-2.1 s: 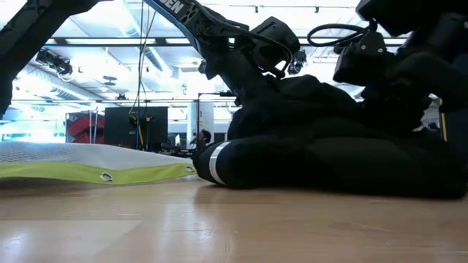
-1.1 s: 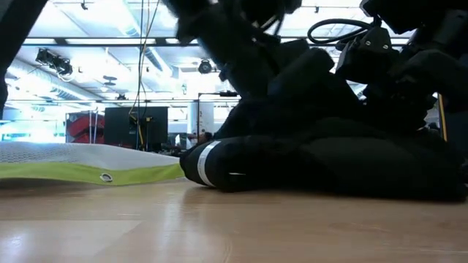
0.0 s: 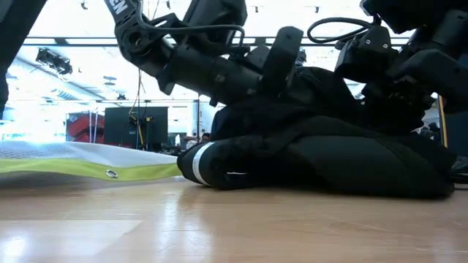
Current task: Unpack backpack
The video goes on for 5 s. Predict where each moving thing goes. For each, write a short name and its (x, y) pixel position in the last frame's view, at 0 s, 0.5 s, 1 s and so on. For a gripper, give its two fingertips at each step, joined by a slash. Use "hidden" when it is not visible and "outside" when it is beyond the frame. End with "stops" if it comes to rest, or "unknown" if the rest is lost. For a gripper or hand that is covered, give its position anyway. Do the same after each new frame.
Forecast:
black backpack: (322, 140) (316, 140) (313, 141) (305, 142) (303, 145) (311, 145) (322, 139) (311, 133) (300, 127) (304, 129) (309, 130)
smartphone in blue case: hidden hidden hidden hidden hidden hidden hidden hidden (223, 30) (173, 43) (149, 124)
robot's left gripper: (310, 131)/(324, 116) (291, 162)/(307, 151) (289, 164)/(305, 153) (285, 168)/(301, 157) (282, 173)/(297, 164) (298, 182)/(302, 180) (313, 145)/(314, 144) (301, 101)/(301, 101) (239, 34)/(239, 34) (175, 37)/(175, 37) (149, 118)/(149, 118)
robot's right gripper: (349, 161)/(348, 161) (344, 125)/(343, 126) (361, 159)/(361, 159) (343, 175)/(343, 175) (325, 184)/(325, 184) (322, 182)/(322, 182) (334, 174)/(334, 174) (349, 134)/(349, 134) (341, 137)/(341, 137) (368, 155)/(368, 155) (371, 156)/(370, 156)

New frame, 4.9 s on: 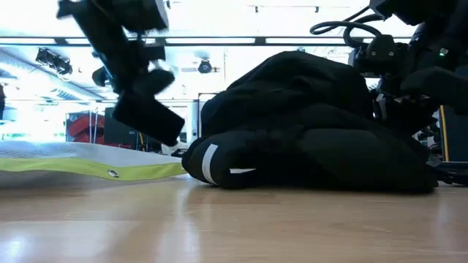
black backpack: (309, 130) (309, 130) (328, 131) (347, 131) (383, 129) (391, 128) (395, 131) stops
smartphone in blue case: (148, 119) (151, 142) hidden hidden hidden hidden hidden hidden hidden hidden hidden
robot's left gripper: (151, 114)/(151, 114) (153, 124)/(159, 127) (205, 107)/(213, 101) (250, 110)/(258, 103) (333, 55)/(336, 36) (243, 6)/outside (168, 59)/(174, 55) (170, 73)/(179, 72) (172, 93)/(179, 98) (187, 88)/(195, 86) (153, 44)/(157, 44)
robot's right gripper: (371, 156)/(371, 156) (370, 156)/(369, 156) (384, 160)/(383, 160) (411, 92)/(410, 92) outside outside (286, 139)/(286, 138) (251, 86)/(250, 87) (249, 93)/(249, 93) (250, 94)/(250, 94) (245, 82)/(245, 84)

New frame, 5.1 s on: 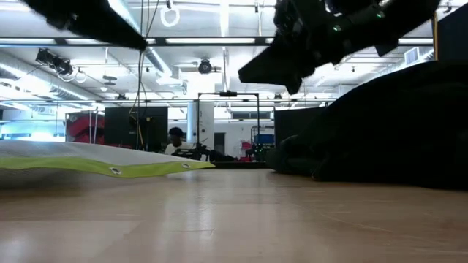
white mesh pouch with yellow zipper: (89, 161) (89, 161) (89, 161) (86, 160) (79, 148) (77, 121) (99, 77) (88, 66) (88, 66) (111, 68) (151, 87)
robot's left gripper: (145, 48)/(148, 48) (126, 41)/(126, 40) (129, 50)/(129, 50) (137, 59)/(137, 59) (139, 57)/(139, 57) (140, 50)/(140, 50) outside outside outside outside outside
robot's right gripper: (239, 76)/(240, 79) (201, 97)/(203, 102) (202, 147)/(206, 156) (182, 151)/(184, 170) (168, 150)/(169, 150) (173, 60)/(173, 60) outside outside outside outside outside

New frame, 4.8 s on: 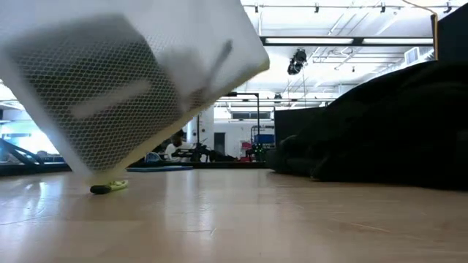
white mesh pouch with yellow zipper: (128, 69) (185, 112) (226, 150) (218, 156) (218, 156) (218, 156) (217, 155) (214, 146) (212, 141) stops
robot's left gripper: outside outside (122, 48)/(113, 55) (127, 132)/(118, 144) (146, 147)/(140, 158) (157, 136)/(155, 145) (163, 128)/(163, 137) (156, 108)/(154, 119) (153, 108)/(151, 120) (179, 115)/(180, 123) (184, 121)/(184, 121)
robot's right gripper: outside (224, 55)/(224, 56) (245, 102)/(246, 104) (244, 102)/(244, 106) (233, 76)/(226, 79) (233, 166)/(220, 144) (221, 164)/(219, 156) (222, 134)/(222, 134) (218, 120)/(218, 120) (214, 116)/(214, 116) (224, 118)/(224, 118)

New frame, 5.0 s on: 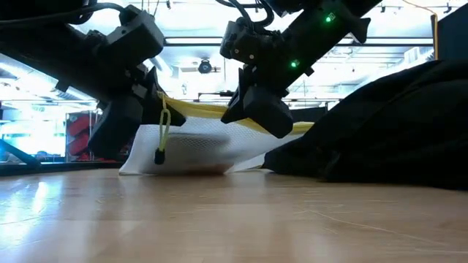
white mesh pouch with yellow zipper: (211, 140) (209, 141) (209, 141) (210, 146) (209, 149) (207, 149) (205, 144) (205, 138) (204, 140) (203, 142) (184, 150)
robot's left gripper: (184, 121)/(184, 121) (184, 123)/(184, 123) (189, 120)/(189, 120) (197, 127)/(197, 127) (198, 133)/(198, 133) (195, 136)/(195, 136) (211, 119)/(211, 119) (219, 107)/(219, 107) (224, 94)/(224, 94) (218, 105)/(218, 105) (167, 153)/(167, 153)
robot's right gripper: (224, 118)/(224, 118) (212, 67)/(213, 68) (206, 127)/(206, 127) (211, 132)/(211, 131) (206, 129)/(206, 129) (205, 129)/(207, 129) (194, 121)/(199, 124) (193, 118)/(196, 120) (207, 134)/(207, 134) (219, 142)/(219, 142) (256, 159)/(256, 159)

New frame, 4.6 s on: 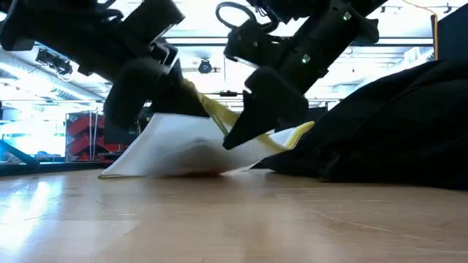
white mesh pouch with yellow zipper: (203, 142) (179, 151) (156, 160) (145, 163) (142, 161) (140, 160) (136, 155) (140, 155) (154, 155) (160, 147) (155, 143)
robot's left gripper: (212, 114)/(212, 114) (153, 160)/(153, 160) (67, 174)/(67, 174) (46, 180)/(46, 180) (60, 178)/(60, 178) (85, 165)/(85, 165) (106, 147)/(106, 147) (104, 143)/(104, 143) (83, 148)/(83, 148) (99, 118)/(99, 118) (114, 79)/(109, 77)
robot's right gripper: (226, 145)/(226, 145) (263, 160)/(263, 160) (296, 158)/(296, 158) (293, 164)/(293, 160) (221, 137)/(222, 125) (225, 155)/(224, 139) (219, 150)/(219, 137) (220, 149)/(220, 146) (237, 166)/(237, 166) (231, 162)/(231, 162) (218, 153)/(218, 153)

